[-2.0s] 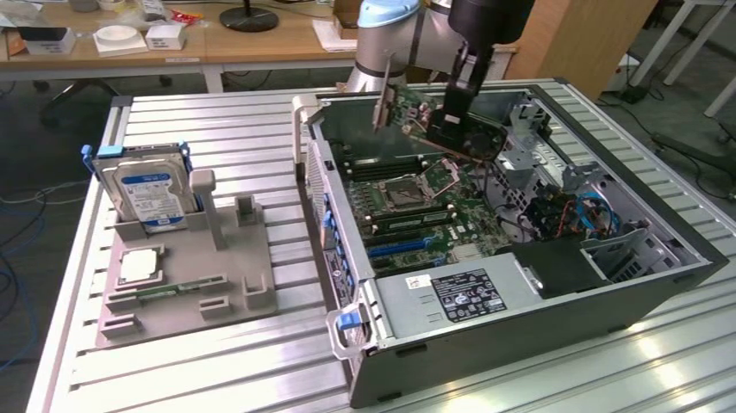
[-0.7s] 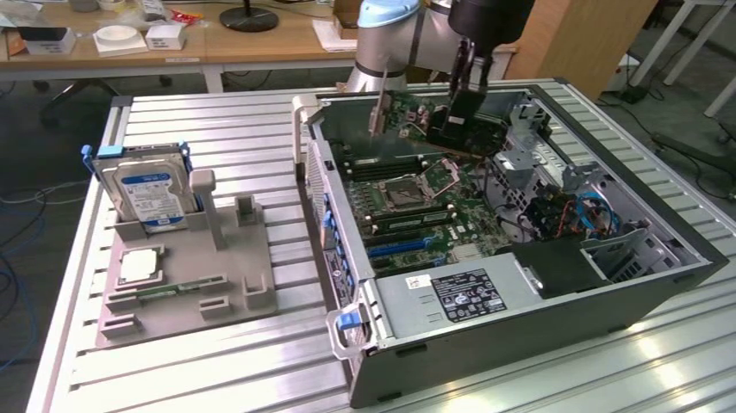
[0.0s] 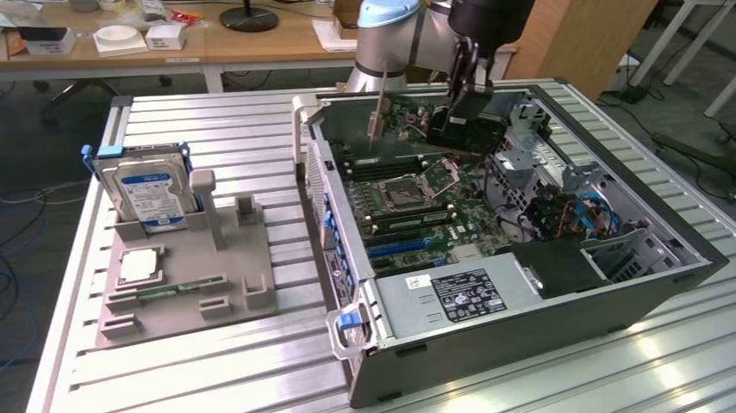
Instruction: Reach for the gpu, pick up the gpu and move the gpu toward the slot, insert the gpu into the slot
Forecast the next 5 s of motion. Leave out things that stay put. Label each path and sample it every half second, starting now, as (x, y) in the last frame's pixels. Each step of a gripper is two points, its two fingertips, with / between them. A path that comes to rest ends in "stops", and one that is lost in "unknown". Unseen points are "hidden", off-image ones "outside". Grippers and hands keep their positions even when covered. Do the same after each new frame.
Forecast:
graphics card: (440, 124) (440, 124) (439, 124) (438, 125) (439, 126) (439, 126) (438, 130) (437, 135) (436, 140) (435, 144) (433, 146)
gripper: (448, 128)/(449, 136) (448, 128)/(450, 136) (447, 128)/(450, 136) (447, 128)/(450, 137) (446, 128)/(450, 137) (447, 129)/(451, 137) (447, 131)/(451, 139) (445, 136)/(450, 144) (444, 141)/(448, 149) stops

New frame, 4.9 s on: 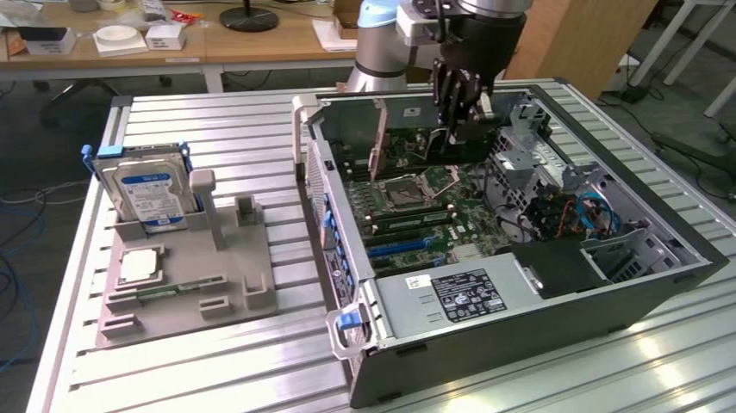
graphics card: (434, 146) (433, 148) (431, 151) (429, 156) (425, 160) (423, 164) (422, 168) (422, 171) (421, 175) (420, 178) (417, 183)
gripper: (442, 146)/(447, 155) (442, 147)/(447, 155) (442, 150)/(447, 158) (438, 155)/(443, 163) (433, 160)/(438, 168) (431, 161)/(437, 170) (431, 165)/(436, 174) (430, 169)/(436, 178) (431, 172)/(436, 181) (432, 175)/(437, 184) (430, 180)/(435, 188)

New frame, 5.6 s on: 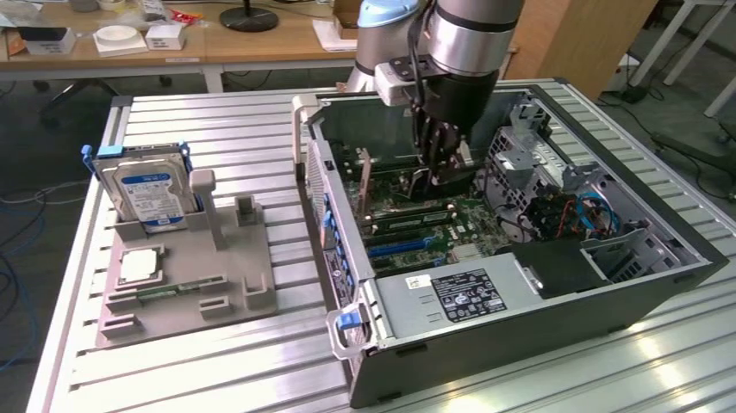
graphics card: (414, 188) (414, 191) (413, 194) (413, 197) (412, 200) (411, 202) (410, 204) (409, 207) (407, 210) (406, 214) (405, 217)
gripper: (425, 184)/(430, 193) (425, 187)/(431, 195) (426, 190)/(431, 199) (424, 193)/(429, 202) (422, 198)/(427, 206) (421, 200)/(426, 209) (421, 202)/(426, 211) (420, 206)/(425, 215) (418, 210)/(422, 219) stops

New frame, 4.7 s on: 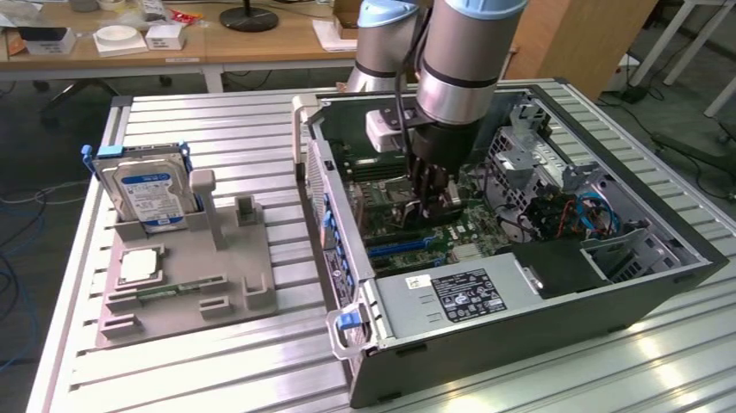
graphics card: (406, 216) (404, 218) (403, 221) (401, 224) (399, 226) (398, 227) (396, 229) stops
gripper: (418, 214)/(423, 223) (417, 216)/(421, 225) (415, 219)/(420, 228) (414, 222)/(418, 231) (412, 223)/(417, 232) (411, 225)/(415, 234) (409, 227)/(413, 236) stops

